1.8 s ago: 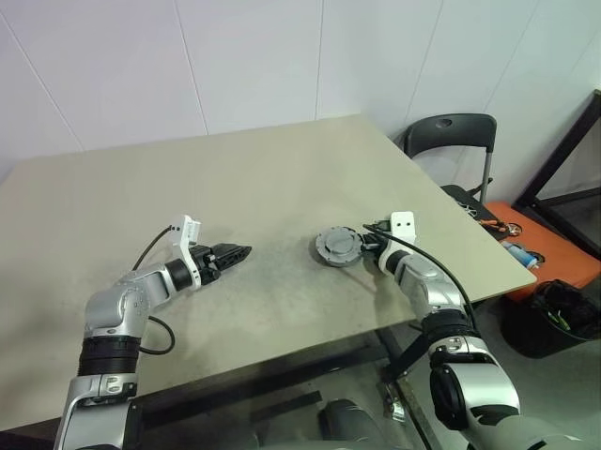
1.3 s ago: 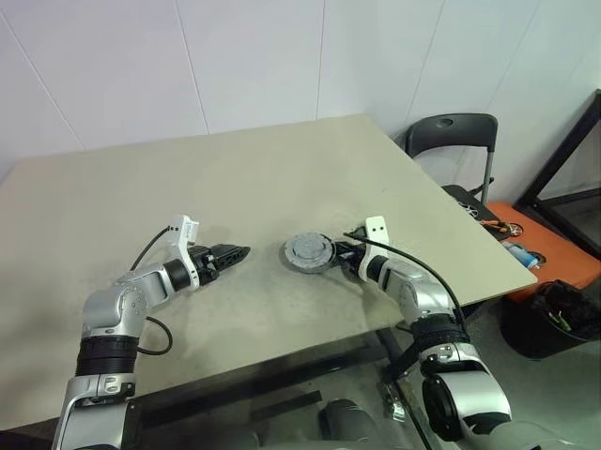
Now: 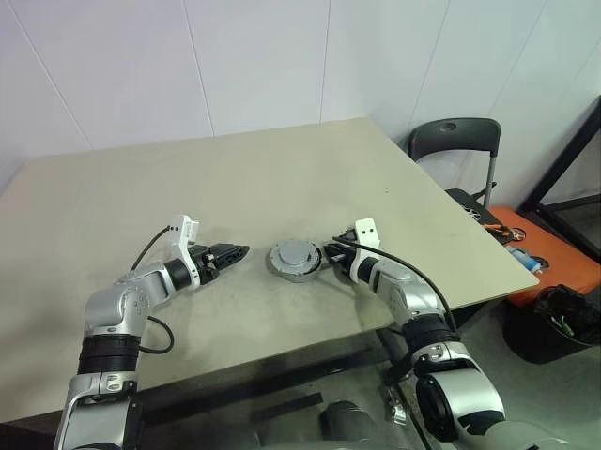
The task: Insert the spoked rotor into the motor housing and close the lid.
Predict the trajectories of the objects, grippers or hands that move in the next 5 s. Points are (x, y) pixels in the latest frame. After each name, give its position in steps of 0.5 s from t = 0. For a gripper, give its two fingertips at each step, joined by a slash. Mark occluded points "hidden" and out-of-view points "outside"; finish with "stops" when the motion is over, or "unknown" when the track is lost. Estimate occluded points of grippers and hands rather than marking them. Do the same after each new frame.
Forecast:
gray round lid: (294, 256) (271, 264) (264, 269) (277, 271) (285, 272) (282, 270) (279, 269) (278, 269) (280, 269) (285, 269) (293, 277)
gray round motor housing: (297, 262) (275, 271) (270, 279) (282, 282) (286, 283) (284, 282) (281, 281) (280, 281) (281, 281) (285, 281) (289, 283)
left gripper: (249, 247)/(245, 247) (250, 246)/(246, 245) (250, 248)/(246, 247) (248, 249)/(244, 248) (247, 247)/(243, 247) (239, 247)/(235, 246) (236, 250)/(232, 249) stops
right gripper: (323, 248)/(325, 245) (303, 265)/(305, 261) (299, 282)/(300, 278) (320, 301)/(321, 297) (311, 219)/(324, 201) (277, 270)/(292, 244) (269, 275)/(286, 245) (266, 279)/(282, 250) (267, 279)/(282, 252) (273, 277)/(287, 252) (281, 285)/(294, 259)

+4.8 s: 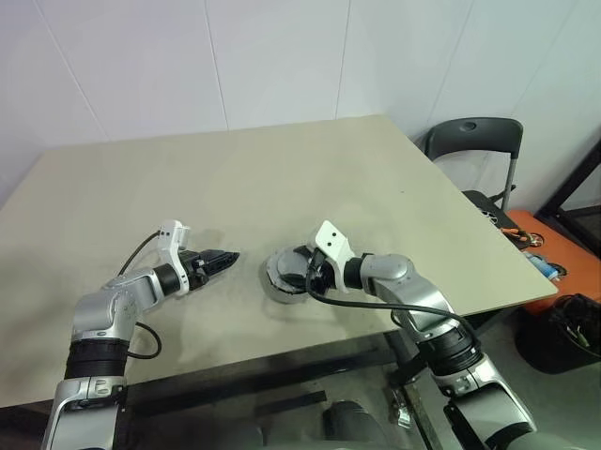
gray round lid: (292, 269) (292, 278) (290, 279) (289, 280) (284, 279) (279, 279) (280, 281) (283, 283) (281, 281) stops
gray round motor housing: (287, 280) (288, 284) (287, 284) (285, 285) (281, 285) (278, 286) stops
right gripper: (280, 277)/(293, 250) (281, 286)/(293, 260) (279, 289)/(291, 261) (278, 291)/(289, 262) (272, 289)/(283, 261) (267, 288)/(279, 261) (269, 292)/(279, 264) (273, 294)/(282, 266) (270, 290)/(280, 263) stops

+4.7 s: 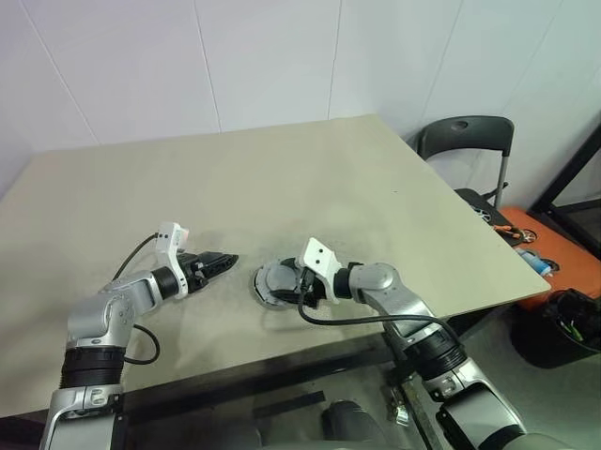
left gripper: (239, 255)/(235, 254) (238, 261)/(234, 260) (239, 260)/(235, 259) (239, 259)/(235, 258) (239, 259)/(235, 258) (241, 257)/(237, 256) (243, 255)/(239, 254) (245, 254)/(242, 253) (246, 254)/(243, 253) (244, 256)/(240, 255) (265, 246)/(254, 242)

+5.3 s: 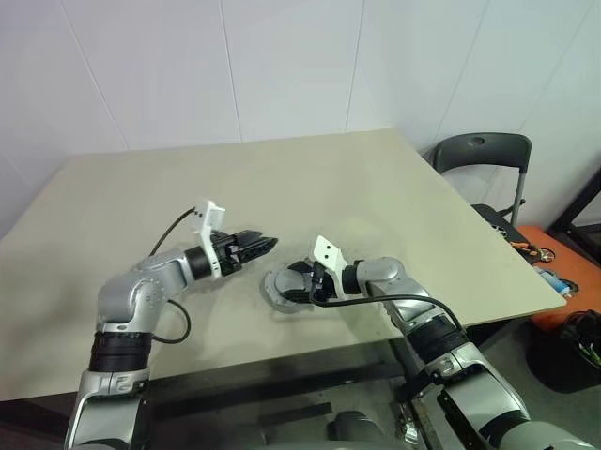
gray round lid: (289, 284) (294, 287) (296, 291) (297, 292) stops
gray round motor housing: (289, 290) (294, 292) (296, 295) (297, 298) stops
left gripper: (278, 240)/(263, 233) (300, 268)/(296, 265) (300, 271)/(297, 268) (301, 272)/(298, 270) (299, 273)/(295, 270) (301, 281)/(298, 278) (300, 292)/(298, 289) (289, 290)/(288, 287) (288, 286)/(285, 284) (292, 278)/(288, 276) (298, 274)/(296, 271)
right gripper: (280, 294)/(286, 268) (284, 297)/(292, 269) (285, 301)/(294, 272) (286, 303)/(295, 273) (285, 304)/(293, 274) stops

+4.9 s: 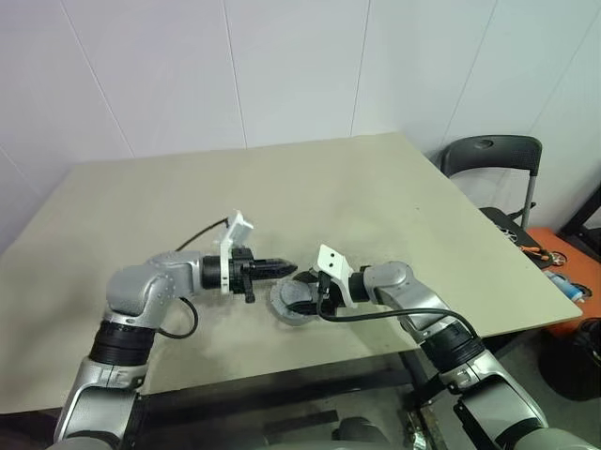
left gripper: (298, 268)/(295, 265) (300, 295)/(299, 292) (300, 288)/(299, 285) (297, 288)/(295, 286) (291, 287)/(289, 284) (290, 285)/(287, 282) (287, 284)/(284, 281) (280, 292)/(278, 289) (271, 288)/(268, 285) (270, 257)/(266, 254) (269, 233)/(265, 232)

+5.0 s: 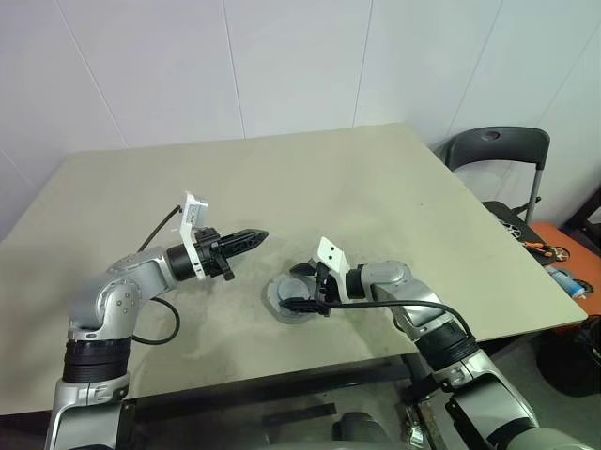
left gripper: (269, 233)/(265, 232) (283, 276)/(280, 273) (277, 292)/(274, 289) (273, 281)/(270, 279) (269, 268)/(266, 266) (283, 299)/(281, 296) (285, 299)/(283, 296) (283, 297)/(281, 294) (281, 295)/(279, 292) stops
right gripper: (279, 303)/(289, 271) (278, 303)/(288, 271) (278, 303)/(288, 271) (280, 310)/(288, 275) (281, 319)/(287, 279) (282, 321)/(286, 280) (282, 321)/(287, 280) (283, 317)/(290, 280) (280, 314)/(289, 276) (282, 308)/(292, 272) (296, 300)/(307, 268)

